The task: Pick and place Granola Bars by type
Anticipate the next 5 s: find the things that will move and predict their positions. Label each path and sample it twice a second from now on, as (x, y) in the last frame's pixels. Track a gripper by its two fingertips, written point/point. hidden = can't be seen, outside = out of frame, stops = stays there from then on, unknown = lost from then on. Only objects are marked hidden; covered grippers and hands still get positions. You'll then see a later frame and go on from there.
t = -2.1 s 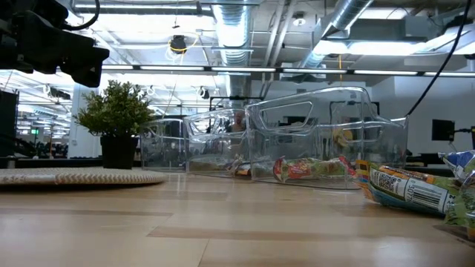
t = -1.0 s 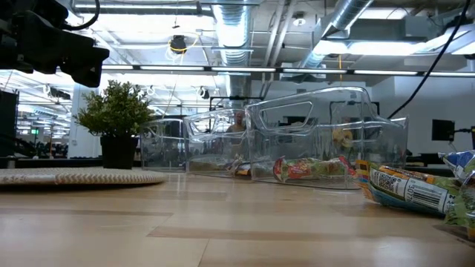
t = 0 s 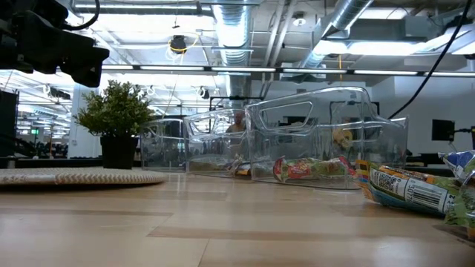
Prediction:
orange granola bar: hidden hidden hidden (397, 4) (357, 6) (317, 8) (279, 30) (242, 65) (249, 100) (251, 120) (252, 130)
robot's right gripper: outside outside outside outside outside outside (272, 39)/(275, 44) (238, 65)/(240, 70) (254, 102)/(258, 106) (254, 126)/(258, 130) (256, 129)/(261, 133)

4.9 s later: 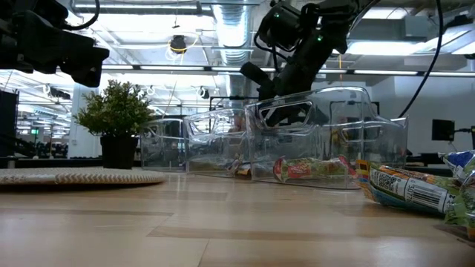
orange granola bar: (252, 126) (252, 146) (252, 159) stops
robot's right gripper: (257, 129)/(261, 133) (255, 128)/(263, 134) (246, 120)/(256, 128) (247, 87)/(256, 96) (270, 27)/(278, 42) outside/(388, 3) outside outside outside outside outside

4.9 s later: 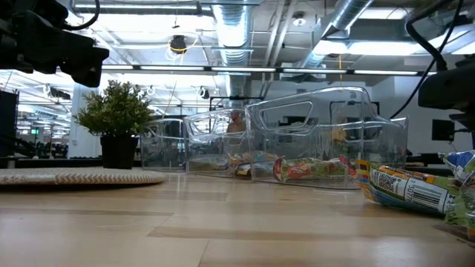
orange granola bar: (252, 159) (252, 159) (252, 159) (252, 159) (252, 159) (252, 159) (251, 159) (245, 161) stops
red and blue granola bar: hidden hidden hidden (401, 43) (356, 57) (309, 81) (302, 124) (300, 144) (299, 160) stops
clear plastic bin: (325, 141) (325, 141) (325, 141) (325, 141) (325, 141) (325, 141) (323, 141) (314, 141) (309, 142) stops
clear plastic bin: (171, 145) (171, 145) (171, 145) (171, 145) (171, 145) (171, 145) (169, 145) (162, 145) (157, 145) stops
robot's right gripper: outside outside outside (393, 69)/(395, 71) (328, 44)/(330, 47) (307, 86)/(310, 88) (303, 128)/(306, 130) (293, 133)/(300, 138) (293, 131)/(304, 139) (308, 85)/(318, 95) (366, 20)/(374, 38)

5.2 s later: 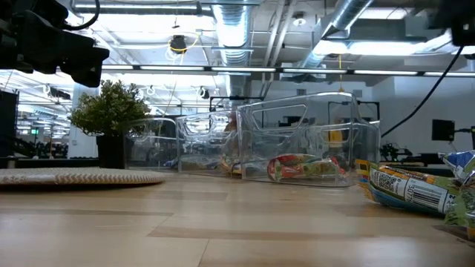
red and blue granola bar: hidden hidden hidden hidden hidden hidden (418, 118) (338, 31) (289, 22) (296, 63) (304, 110)
robot's right gripper: (426, 4)/(430, 28) outside outside outside outside outside (452, 110)/(453, 114) (328, 14)/(330, 19) (286, 26)/(287, 29) (293, 65)/(295, 67) (302, 112)/(305, 114)

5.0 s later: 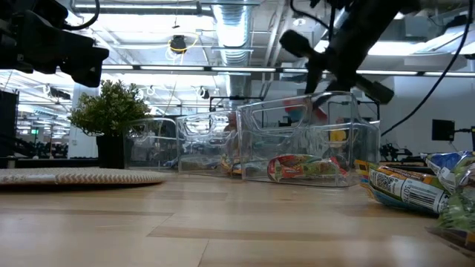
red and blue granola bar: (304, 110) (306, 143) (302, 148) (298, 152) (295, 156) stops
blue and green granola bar: (458, 194) (458, 194) (458, 194) (458, 194) (458, 194) (458, 194) (458, 194) (458, 194) (457, 194) (454, 196) (429, 185)
robot's right gripper: (302, 112)/(305, 114) (303, 126)/(310, 130) (296, 107)/(306, 114) (299, 43)/(305, 57) outside outside outside/(444, 13) outside/(445, 110) outside/(432, 191) outside/(430, 209) outside/(454, 202)

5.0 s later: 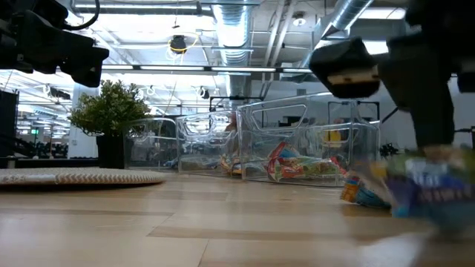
blue and green granola bar: (429, 185) (397, 52) (416, 22) (346, 7) (281, 2) hidden hidden (202, 59) (181, 80) (174, 95) (180, 106)
robot's right gripper: outside/(454, 202) (443, 109)/(422, 110) outside/(378, 2) outside outside outside (186, 25)/(187, 25) (195, 58)/(197, 60) (170, 79)/(171, 81) (170, 95)/(171, 98) (178, 109)/(180, 112)

